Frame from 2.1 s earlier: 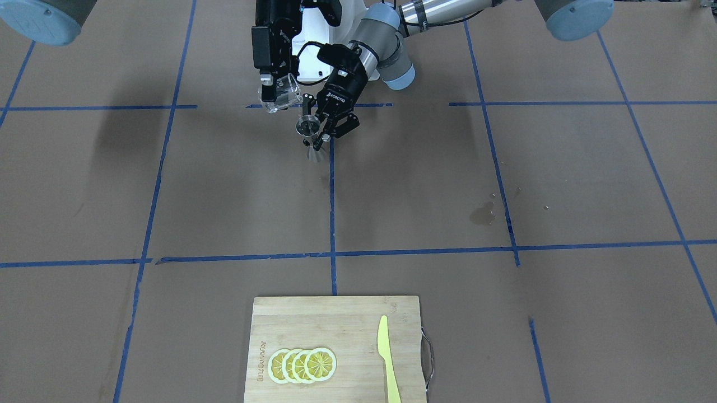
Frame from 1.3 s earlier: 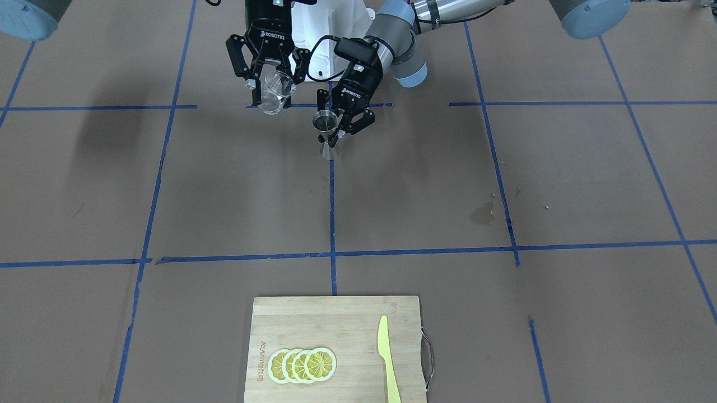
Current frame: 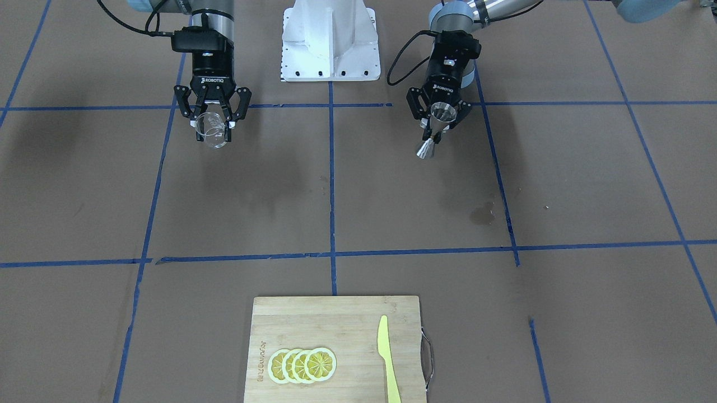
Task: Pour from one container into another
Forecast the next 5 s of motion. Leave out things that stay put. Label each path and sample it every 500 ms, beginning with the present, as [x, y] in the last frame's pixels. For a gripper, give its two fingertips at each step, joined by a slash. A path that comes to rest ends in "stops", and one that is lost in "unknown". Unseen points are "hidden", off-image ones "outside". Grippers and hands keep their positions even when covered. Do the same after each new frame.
clear glass measuring cup: [213, 127] [204, 132] [195, 138] [191, 140] [191, 139] [193, 137] [194, 137] stops
steel double-cone jigger: [436, 129] [491, 128] [546, 128] [585, 131] [605, 139] [602, 141] [596, 140] [593, 140] [588, 139] [584, 139] [580, 138]
robot's left gripper: [437, 141]/[427, 139] [487, 134]/[477, 132] [540, 136]/[530, 135] [598, 145]/[589, 144] [611, 150]/[602, 149] [603, 151]/[594, 150] [595, 150]/[586, 148] [592, 148]/[584, 147] [589, 148]/[580, 147] [585, 148]/[576, 147] [581, 147]/[572, 146]
robot's right gripper: [228, 146]/[203, 146] [206, 161]/[182, 160] [201, 163]/[177, 161] [202, 162]/[177, 161] [203, 161]/[178, 160] [204, 159]/[180, 158] [207, 158]/[182, 157] stops

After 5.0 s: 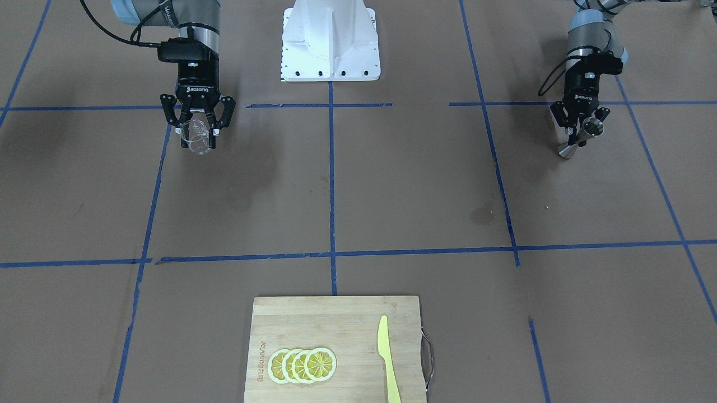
robot's left gripper: [581, 147]/[573, 146] [579, 146]/[570, 145] [585, 146]/[564, 143] [593, 143]/[557, 137] [590, 143]/[555, 136] [593, 137]/[558, 129] [590, 134]/[556, 123] [598, 129]/[564, 117] [625, 124]/[590, 112] [648, 129]/[613, 120] [663, 151]/[626, 141]

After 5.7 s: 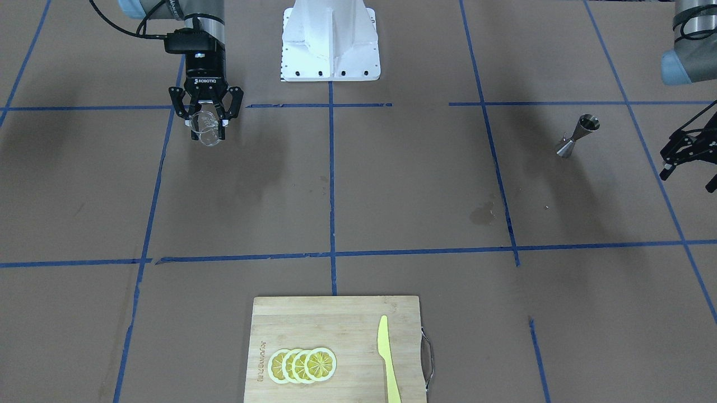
clear glass measuring cup: [206, 128] [195, 131] [184, 134] [173, 137] [164, 141] [157, 145] [151, 149] [147, 152] stops
robot's left gripper: [706, 191]/[663, 179] [696, 177]/[655, 164] [704, 166]/[663, 153] [707, 164]/[665, 152] [708, 164]/[666, 152] stops
robot's right gripper: [220, 145]/[196, 145] [220, 149]/[196, 149] [207, 154]/[184, 153] [188, 156]/[165, 155] [173, 160]/[151, 158] [164, 164]/[143, 163] [160, 168]/[139, 168] stops

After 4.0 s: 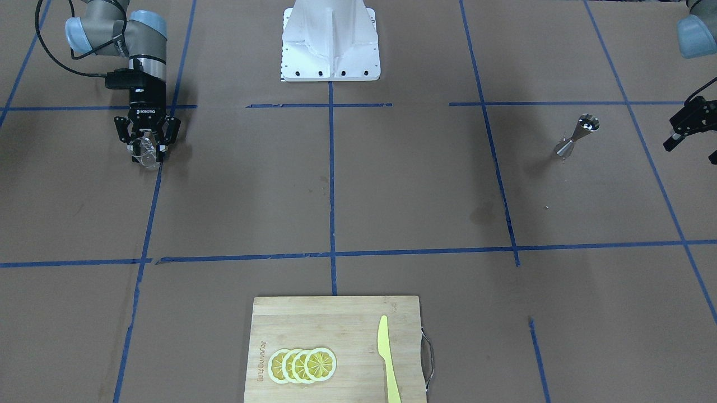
robot's right gripper: [160, 168]/[140, 168] [160, 168]/[139, 168] [161, 168]/[137, 168] [162, 167]/[136, 167] [166, 165]/[133, 165] [166, 165]/[134, 165] [168, 162]/[134, 162] [168, 141]/[131, 144] [165, 124]/[126, 128] [163, 115]/[122, 119] [141, 122]/[98, 126]

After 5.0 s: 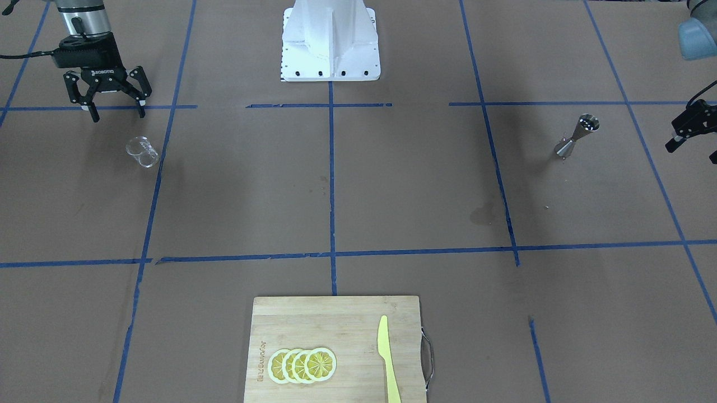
robot's left gripper: [711, 162]/[670, 151] outside/[682, 156] outside/[714, 156] outside outside outside outside outside outside outside outside
robot's right gripper: [144, 121]/[101, 125] [101, 124]/[56, 131] [32, 131]/outside outside outside outside outside outside outside stops

